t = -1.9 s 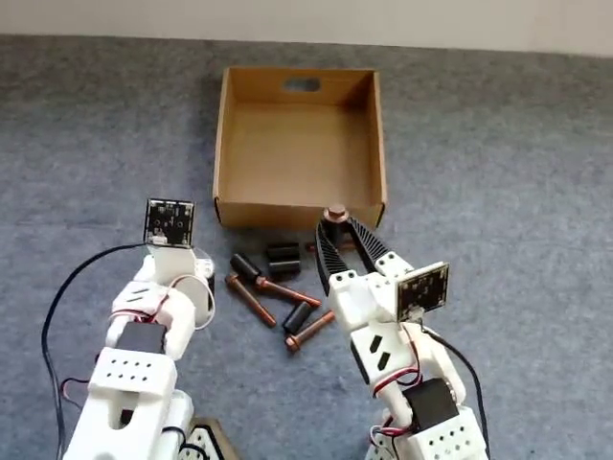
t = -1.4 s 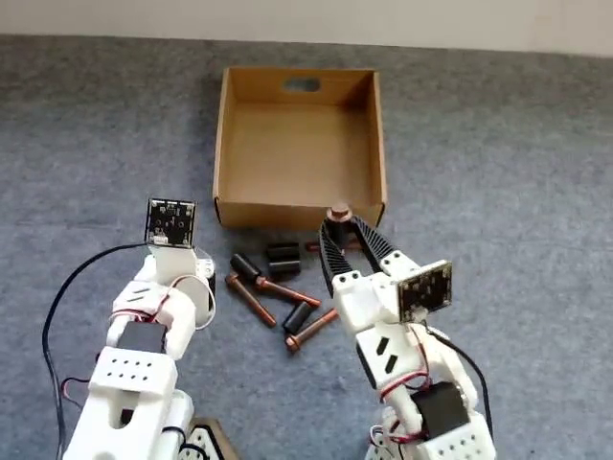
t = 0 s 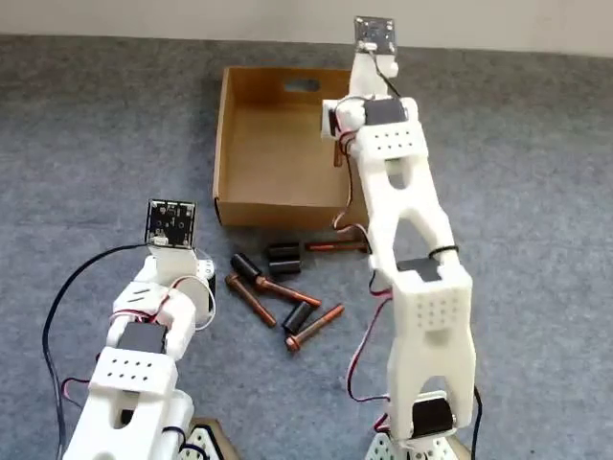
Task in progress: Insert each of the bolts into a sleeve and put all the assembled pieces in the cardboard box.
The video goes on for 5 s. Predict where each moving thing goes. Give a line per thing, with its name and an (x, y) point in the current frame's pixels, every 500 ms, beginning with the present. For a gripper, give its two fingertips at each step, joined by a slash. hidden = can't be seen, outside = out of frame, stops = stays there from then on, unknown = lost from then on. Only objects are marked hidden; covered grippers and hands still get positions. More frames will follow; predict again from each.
cardboard box: (300, 147) (300, 147) (305, 150) (308, 151) (310, 151) (309, 152) (302, 153) (293, 152) stops
copper bolt with black sleeve: (340, 142) (351, 167) (355, 184) (359, 183) (362, 183) (361, 184) (353, 187) (356, 189) (351, 187) stops
right gripper: (334, 135)/(357, 132) (342, 161)/(363, 159) (346, 179)/(370, 177) (361, 168)/(388, 166) (377, 162)/(405, 161) (392, 177)/(416, 177) (389, 179)/(410, 181) (380, 178)/(401, 180) (374, 177)/(396, 179) (391, 150)/(414, 152) (407, 122)/(431, 126)

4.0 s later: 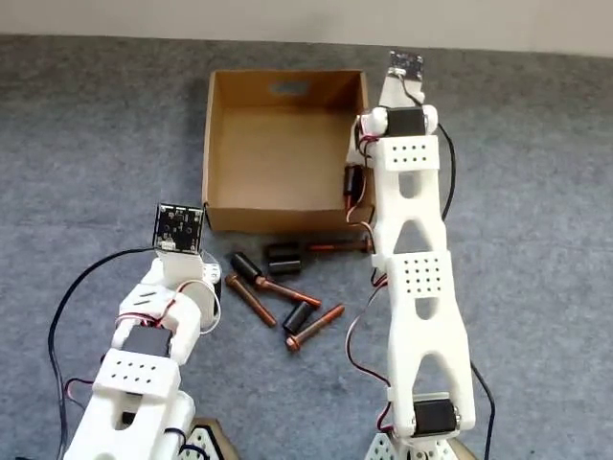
left gripper: (187, 271)/(198, 273) (187, 271)/(198, 273) (187, 271)/(198, 273) (187, 271)/(198, 273) (187, 271)/(198, 273) (179, 270)/(190, 271) (174, 269)/(186, 270) (165, 269)/(176, 268) (159, 269)/(170, 267) stops
right gripper: (374, 177)/(396, 179) (391, 150)/(414, 152) (407, 122)/(431, 126) (409, 156)/(437, 158) (333, 265)/(360, 255) (308, 299)/(332, 283) (292, 321)/(315, 301) (289, 321)/(312, 302) (287, 321)/(310, 302) (287, 321)/(308, 303) (288, 321)/(306, 306)

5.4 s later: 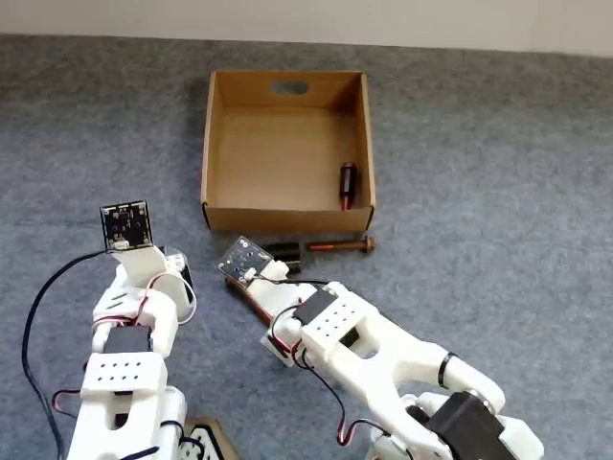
right gripper: (288, 321)/(305, 307) (298, 316)/(315, 302) (350, 307)/(369, 299) (415, 307)/(437, 305) (410, 321)/(427, 311) (410, 326)/(420, 309) (408, 334)/(418, 316) (405, 316)/(420, 302) (400, 316)/(415, 302) (395, 316)/(410, 303) (394, 318)/(410, 305)

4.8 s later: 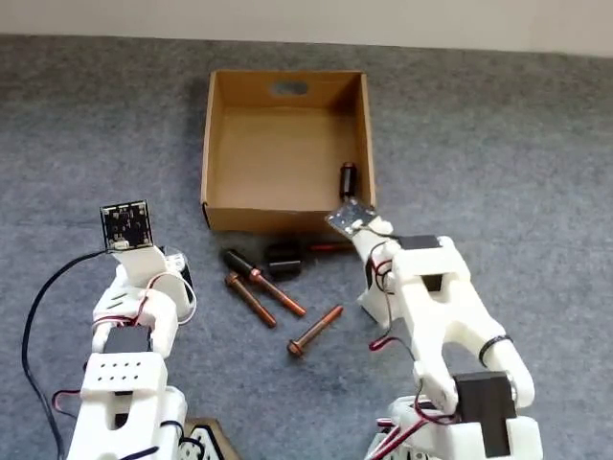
black sleeve: hidden hidden hidden (414, 332) hidden hidden hidden (390, 262) stops
left gripper: (159, 269)/(170, 267) (159, 269)/(170, 267) (159, 269)/(170, 267) (159, 269)/(170, 267) (159, 269)/(170, 267) (168, 270)/(179, 269) (197, 271)/(209, 274) (203, 268)/(215, 273) (204, 273)/(220, 276) (204, 288)/(232, 288) (214, 299)/(247, 297)
right gripper: (392, 316)/(407, 303) (396, 321)/(413, 309) (401, 326)/(419, 316) (406, 329)/(426, 321) (415, 327)/(435, 319) (418, 318)/(439, 311) (398, 285)/(422, 282) (376, 261)/(403, 260) stops

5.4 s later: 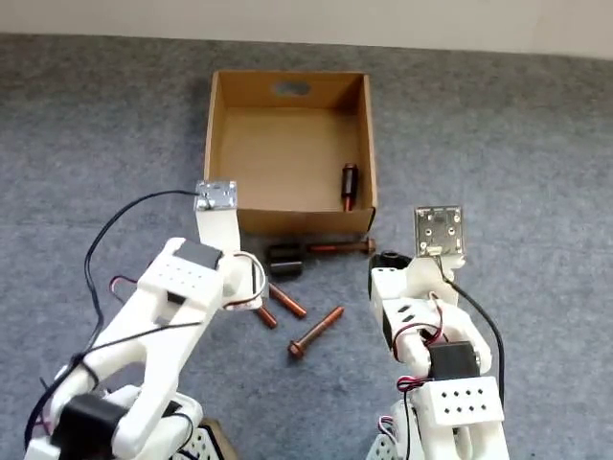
copper bolt: (250, 300) (248, 304) (238, 309) (227, 313) (224, 316) (212, 322) (215, 324) (222, 324) (228, 325) (228, 325) hidden
left gripper: (216, 296)/(247, 295) (216, 296)/(243, 295) (216, 295)/(241, 296) (216, 294)/(238, 296) (219, 294)/(234, 296) (219, 299)/(231, 305) (224, 301)/(236, 310) (231, 303)/(241, 313) (237, 305)/(246, 315) (237, 306)/(246, 316) (238, 277)/(248, 287)

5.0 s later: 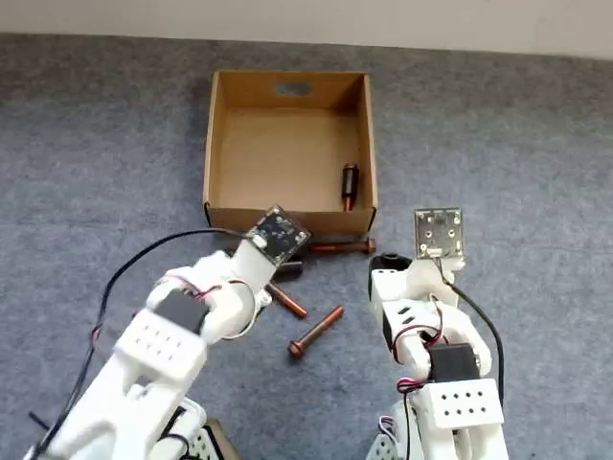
black sleeve: (390, 264) (380, 224) (376, 224) (373, 224) (370, 224) (370, 224) hidden hidden hidden hidden (365, 227)
copper bolt: hidden (227, 175) (276, 177) (325, 179) (364, 181) (367, 183) (372, 186) (369, 191) (375, 196) hidden (366, 223)
left gripper: (238, 277)/(248, 287) (216, 170)/(239, 171) (265, 170)/(288, 173) (314, 170)/(338, 175) (354, 171)/(379, 177) (357, 172)/(382, 179) (364, 173)/(387, 181) (361, 178)/(383, 185) (366, 182)/(391, 193) (341, 176)/(385, 199) (317, 179)/(374, 210)
right gripper: (376, 263)/(403, 262) (366, 220)/(395, 217) (361, 220)/(390, 216) (357, 220)/(385, 215) (353, 220)/(381, 215) (354, 220)/(382, 215) (355, 221)/(382, 215) (352, 221)/(380, 216) (355, 221)/(383, 216) (352, 223)/(380, 218) (351, 224)/(378, 219)

